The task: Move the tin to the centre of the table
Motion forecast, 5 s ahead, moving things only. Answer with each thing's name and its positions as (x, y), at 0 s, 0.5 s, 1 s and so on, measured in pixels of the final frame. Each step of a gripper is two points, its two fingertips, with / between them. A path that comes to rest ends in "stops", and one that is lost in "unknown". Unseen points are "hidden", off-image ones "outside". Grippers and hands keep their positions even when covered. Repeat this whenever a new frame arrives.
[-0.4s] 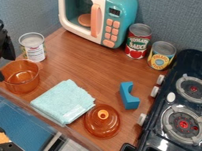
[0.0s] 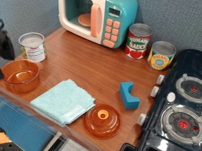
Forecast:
tin with white and green label: (33, 47) (33, 47) (33, 47) (33, 47) (33, 47) (44, 49) (72, 55) (95, 65) (101, 70) stops
black robot gripper: (1, 78)/(11, 59) (1, 63)/(7, 47) (0, 48)/(3, 35) (3, 44)/(7, 32) (10, 49)/(16, 37) (28, 54)/(34, 41) (56, 55)/(63, 43) (79, 65)/(87, 52) (83, 61)/(92, 48) (80, 54)/(90, 41) (79, 53)/(89, 40)

